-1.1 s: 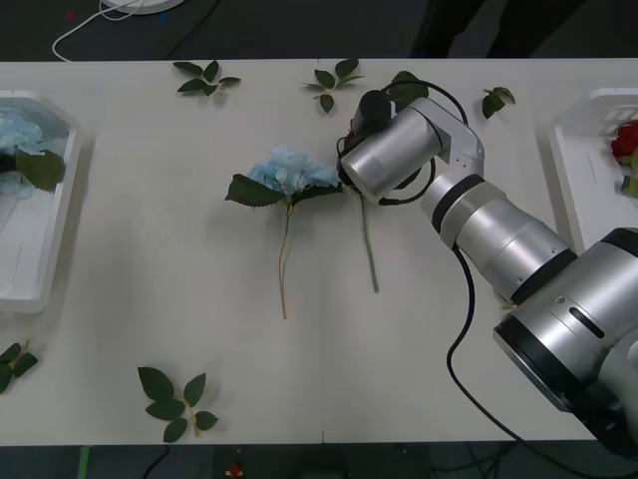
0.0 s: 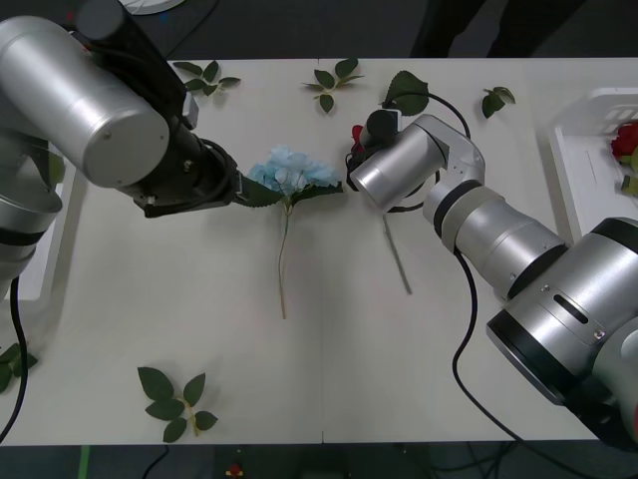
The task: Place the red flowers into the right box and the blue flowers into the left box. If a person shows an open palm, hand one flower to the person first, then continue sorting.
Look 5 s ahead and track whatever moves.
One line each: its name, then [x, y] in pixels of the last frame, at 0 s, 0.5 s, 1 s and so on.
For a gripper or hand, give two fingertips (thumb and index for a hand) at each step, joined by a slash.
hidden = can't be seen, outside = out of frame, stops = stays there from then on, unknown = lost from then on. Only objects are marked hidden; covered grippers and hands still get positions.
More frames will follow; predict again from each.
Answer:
blue flower with stem: [286, 208] [286, 208] [286, 208] [286, 208] [286, 208] [266, 177] [206, 60] [92, 20] [85, 5] hidden hidden
red rose with stem: [380, 190] [443, 162] [506, 134] [543, 118] hidden hidden hidden hidden hidden hidden hidden
left gripper: [234, 200]/[210, 160] [264, 216]/[233, 183] [294, 233]/[256, 207] [306, 239]/[272, 223] [291, 230]/[280, 227] [270, 202]/[259, 199] [214, 86]/[202, 84] [100, 29]/[86, 27] [89, 7]/[75, 5] outside outside
right gripper: [369, 181]/[381, 177] [428, 150]/[440, 146] [487, 120]/[499, 114] [522, 102]/[534, 96] outside outside outside outside [555, 90]/[604, 65] [542, 112]/[591, 68] [541, 141]/[562, 80]
human hand: outside outside outside outside outside outside outside [275, 0]/[280, 29] [265, 0]/[270, 22] [253, 0]/[253, 3] outside

